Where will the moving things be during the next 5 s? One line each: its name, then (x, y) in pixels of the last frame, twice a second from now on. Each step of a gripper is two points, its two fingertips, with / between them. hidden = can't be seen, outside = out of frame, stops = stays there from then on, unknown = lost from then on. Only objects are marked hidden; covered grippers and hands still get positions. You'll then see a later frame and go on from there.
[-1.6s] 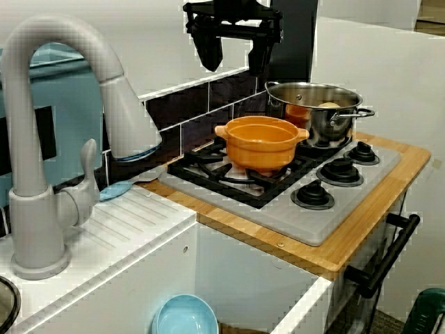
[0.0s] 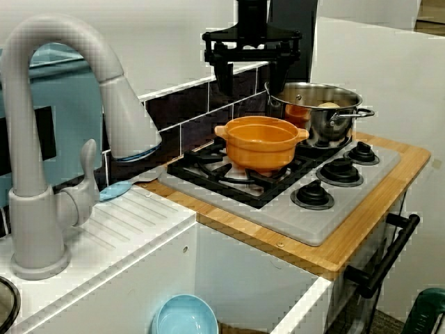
orange pot: (261, 143) (261, 143) (261, 143) (261, 143) (261, 143) (261, 143) (261, 143) (260, 143) (263, 138) (269, 119) (279, 99)
black robot gripper: (227, 95)/(275, 95) (241, 107)/(285, 104) (247, 119)/(282, 112) (250, 131)/(276, 121) (245, 143)/(272, 128) (240, 155)/(269, 136) (237, 164)/(264, 142) (237, 168)/(259, 147) (238, 161)/(257, 140) (238, 142)/(257, 122) (244, 121)/(262, 102)

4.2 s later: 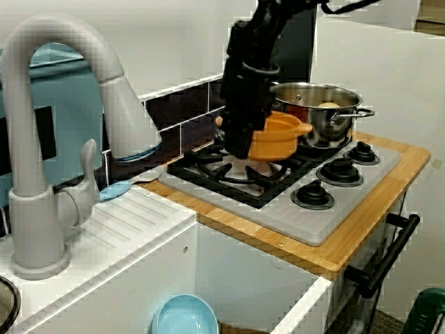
orange pot: (264, 135) (272, 109) (285, 95) (300, 84) (308, 78) (315, 74) (316, 75) (309, 86) (302, 97) stops
stainless steel pot: (314, 114) (314, 114) (314, 114) (314, 114) (312, 114) (311, 113) (309, 113) (307, 112) (305, 112) stops
black robot gripper: (238, 157)/(256, 136) (239, 132)/(257, 113) (249, 115)/(267, 96) (261, 100)/(280, 82) (269, 92)/(288, 75) (276, 85)/(295, 70) (277, 83)/(299, 72) (272, 89)/(300, 83) (266, 95)/(300, 95) stops

